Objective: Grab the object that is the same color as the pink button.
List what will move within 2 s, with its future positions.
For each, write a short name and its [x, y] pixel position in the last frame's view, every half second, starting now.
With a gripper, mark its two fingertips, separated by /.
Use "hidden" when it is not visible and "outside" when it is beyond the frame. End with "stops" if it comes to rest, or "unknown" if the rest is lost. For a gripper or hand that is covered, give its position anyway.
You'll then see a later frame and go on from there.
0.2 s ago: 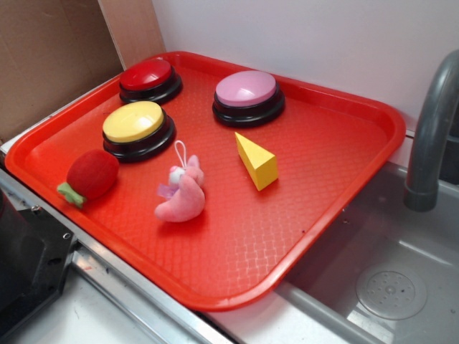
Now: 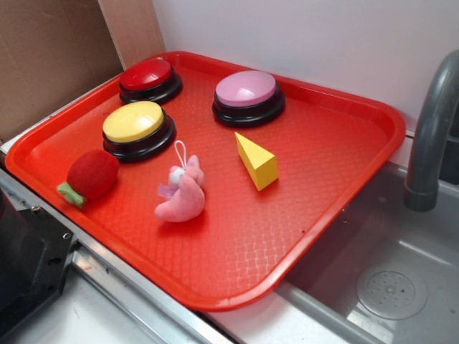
robot's right gripper: outside [4, 8]/[54, 13] [113, 115]/[175, 118] [157, 197]/[221, 199] [159, 212]/[214, 209]

